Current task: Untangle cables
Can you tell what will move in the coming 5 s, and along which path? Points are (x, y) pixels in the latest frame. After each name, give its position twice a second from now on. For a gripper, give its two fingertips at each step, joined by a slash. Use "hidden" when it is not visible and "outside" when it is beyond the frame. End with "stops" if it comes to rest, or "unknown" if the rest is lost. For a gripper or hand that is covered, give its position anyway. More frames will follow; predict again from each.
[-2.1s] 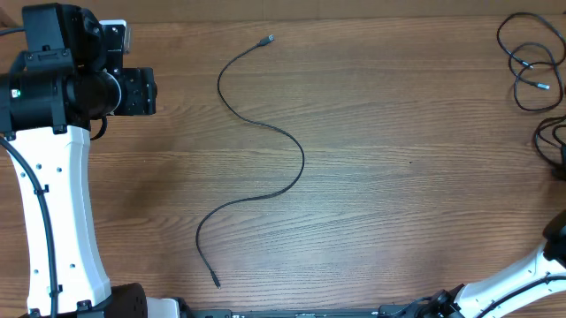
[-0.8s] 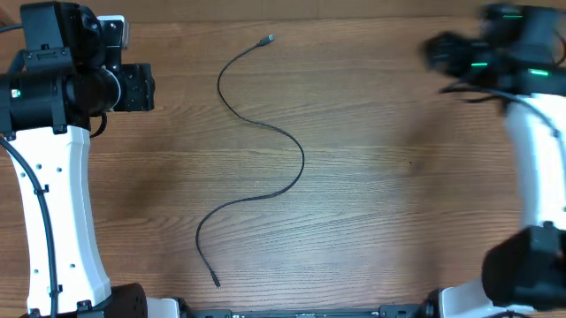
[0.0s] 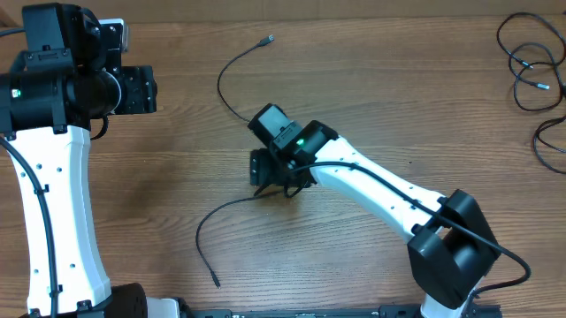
thin black USB cable: (251, 161) (251, 161) (265, 144) (286, 118) (307, 92) (377, 119) (455, 154) (533, 190) (534, 180) (527, 175) (537, 200)
robot's right gripper: (256, 175)/(287, 177) (269, 180)/(287, 187) (271, 183)/(286, 192) (284, 174)/(284, 174) (317, 78)/(317, 78) (501, 67)/(501, 67) outside outside outside outside outside

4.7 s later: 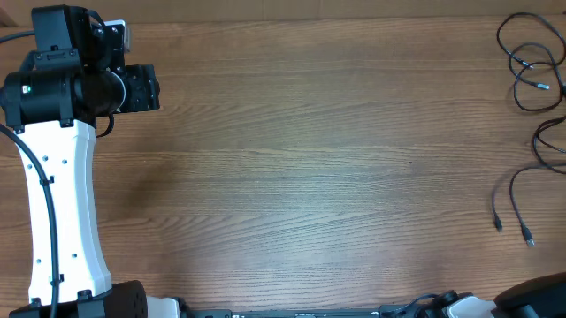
thin black USB cable: (529, 184) (541, 208) (538, 201) (534, 193) (529, 193) (526, 192) (524, 190) (522, 184) (517, 190) (513, 194) (514, 194)
robot's right gripper: outside outside outside outside (513, 195)/(513, 195) (503, 185)/(513, 200) (501, 171)/(514, 189) (497, 139)/(512, 159) (460, 125)/(480, 145) (442, 153)/(459, 168) (452, 152)/(458, 157)

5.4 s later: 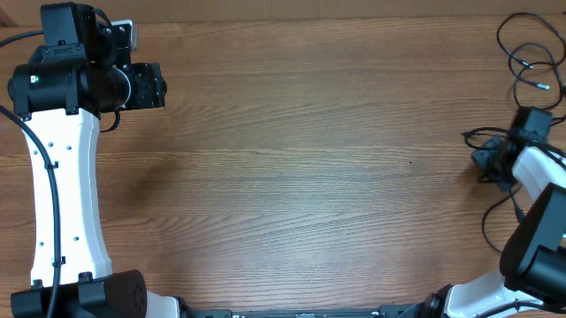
thin black USB cable: (516, 194) (520, 197) (526, 205) (531, 210) (531, 210) (531, 210) (531, 210) (531, 210) (531, 210) (529, 200) (527, 191)
robot's right gripper: (487, 166)/(487, 166) (518, 172)/(518, 172) (563, 200)/(563, 200) (536, 185)/(536, 185) (505, 189)/(505, 189) (527, 218)/(527, 218) (535, 281)/(535, 281) (531, 297)/(531, 297) (532, 293)/(532, 293) (551, 261)/(551, 261) (539, 224)/(539, 224)

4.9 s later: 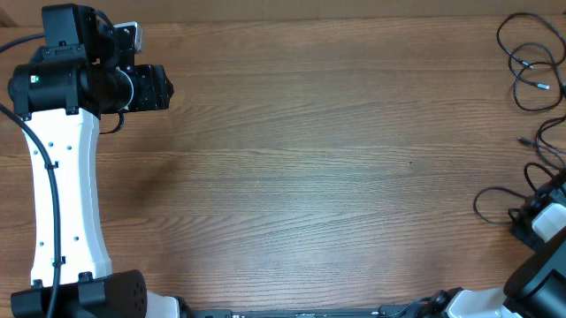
thin black USB cable: (528, 193) (526, 186) (525, 180) stops
robot's left gripper: (142, 93)/(172, 89) (142, 93)/(172, 89) (142, 92)/(171, 87) (142, 92)/(171, 88) (141, 89)/(171, 85) (147, 83)/(170, 80) (148, 83)/(171, 80) (148, 85)/(172, 81) (148, 84)/(172, 81) (164, 83)/(187, 81) (167, 83)/(190, 81)
robot's right gripper: (540, 229)/(540, 229) (541, 213)/(541, 213) (526, 189)/(526, 189) (522, 204)/(522, 204) (543, 234)/(543, 234) outside (443, 78)/(443, 78) (489, 104)/(489, 104) (519, 97)/(506, 136) (543, 69)/(535, 109) (534, 105)/(534, 105)

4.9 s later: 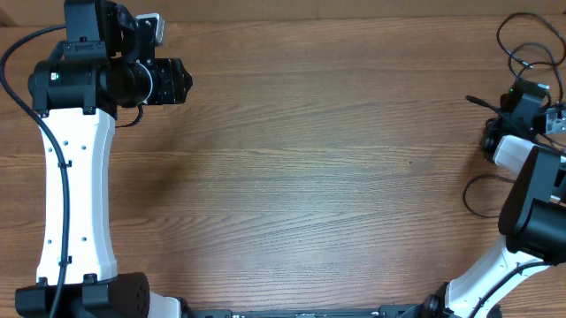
thin black USB cable: (523, 180) (523, 180) (523, 180) (523, 180) (521, 186) (520, 189) stops
looped black cable: (547, 136) (547, 136) hidden (547, 129) (538, 129) stops
robot's right gripper: (532, 105)/(532, 106) (544, 104)/(544, 104) (545, 118)/(545, 118) (531, 127)/(531, 127) (512, 135)/(512, 135) (510, 140)/(510, 140) (511, 133)/(511, 133) (521, 133)/(521, 133) (526, 138)/(526, 138) (523, 143)/(523, 143) (524, 97)/(530, 118)

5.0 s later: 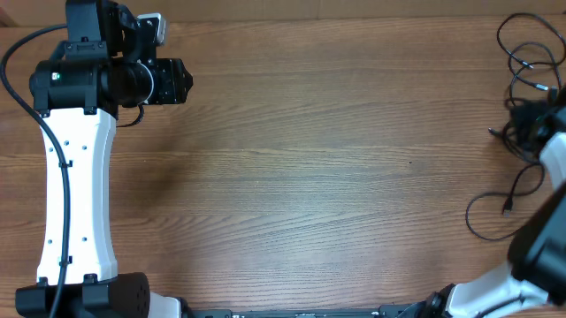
robot's left gripper: (169, 81)/(192, 80) (168, 75)/(191, 75) (168, 78)/(192, 78) (169, 85)/(193, 85) (166, 91)/(191, 94) (166, 94)/(191, 96) (168, 95)/(193, 97) (168, 92)/(193, 94) stops
robot's right gripper: (524, 97)/(530, 118) (477, 16)/outside (416, 89)/(466, 44) (427, 128)/(500, 81) (418, 236)/(488, 201) (427, 256)/(500, 233) (429, 179)/(494, 165) (438, 169)/(490, 173) (433, 177)/(480, 183) (431, 178)/(477, 186) (429, 179)/(475, 186)

